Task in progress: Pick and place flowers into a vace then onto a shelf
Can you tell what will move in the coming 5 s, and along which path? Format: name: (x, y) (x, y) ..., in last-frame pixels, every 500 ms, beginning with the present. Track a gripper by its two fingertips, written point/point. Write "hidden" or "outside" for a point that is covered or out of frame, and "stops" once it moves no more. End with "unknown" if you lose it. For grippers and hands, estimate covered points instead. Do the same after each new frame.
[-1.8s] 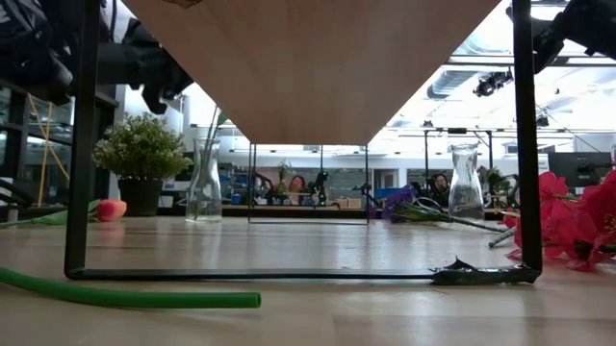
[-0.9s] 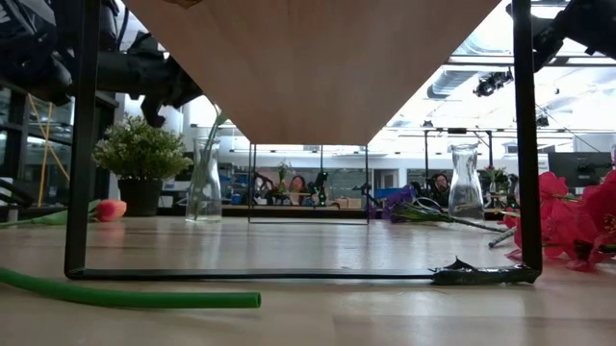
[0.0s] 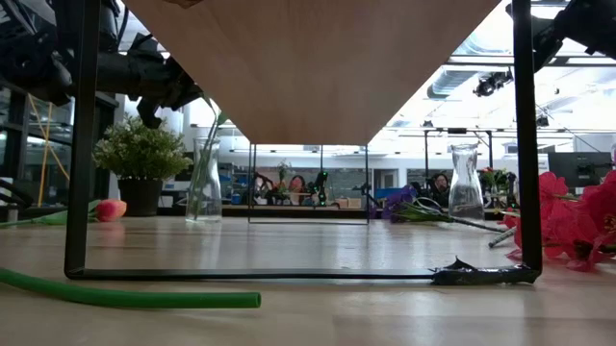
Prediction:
leafy green flower stem: (209, 140) (204, 142) (202, 140) (208, 148) (211, 152) stops
robot's left gripper: (218, 94)/(221, 89) (213, 100)/(225, 81) (207, 78)/(219, 56) (188, 46)/(197, 22) (211, 30)/(223, 9) (189, 35)/(204, 10) (148, 70)/(172, 47) (140, 95)/(167, 80) (108, 101)/(136, 90) (26, 148)/(61, 146) outside/(16, 208)

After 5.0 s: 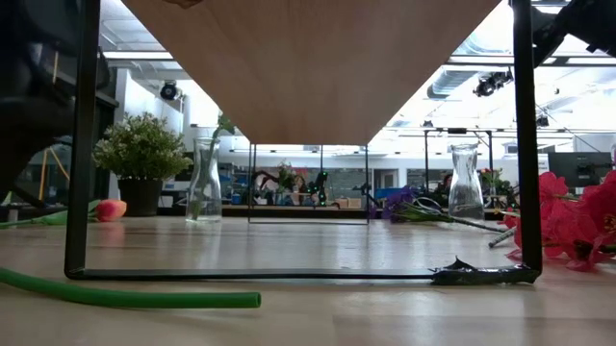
pink-red tulip: (69, 215) (69, 215) (69, 215) (85, 216) (93, 178) (99, 131) (107, 85) (130, 49) hidden hidden hidden
robot's left gripper: outside/(16, 208) outside/(16, 220) outside/(12, 238) outside (15, 230)/(15, 230) (74, 173)/(75, 173) (112, 86)/(112, 86) (156, 47)/(157, 47) (178, 18)/(178, 18) outside outside

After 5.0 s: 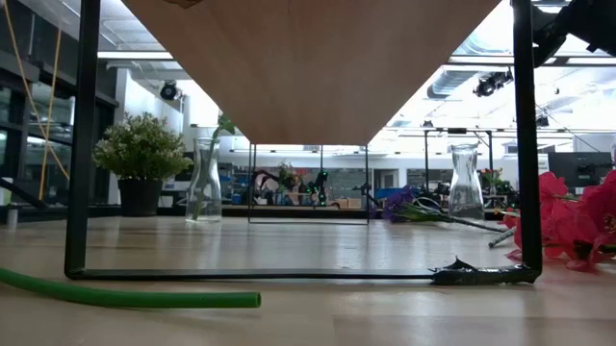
robot's left gripper: outside outside (187, 7)/(187, 7) (192, 2)/(192, 2) outside outside outside outside (219, 26)/(219, 25) (218, 56)/(218, 56) (213, 82)/(213, 82)

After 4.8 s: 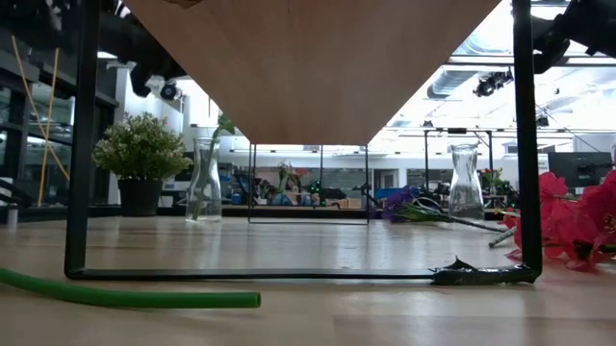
pink-red tulip: (210, 67) (211, 88) (213, 108) (214, 125) (213, 137) (213, 145) (211, 151) stops
robot's left gripper: (215, 73)/(215, 73) (213, 88)/(213, 88) (218, 105)/(218, 105) (226, 121)/(226, 121) (223, 129)/(226, 127) (227, 129)/(229, 127) (214, 116)/(217, 113) (196, 28)/(195, 22) outside outside outside

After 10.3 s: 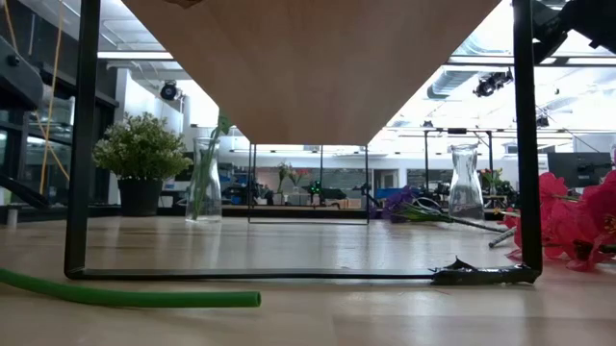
yellow flower with thick green stem: (106, 294) (106, 294) (95, 288) (50, 262) stops

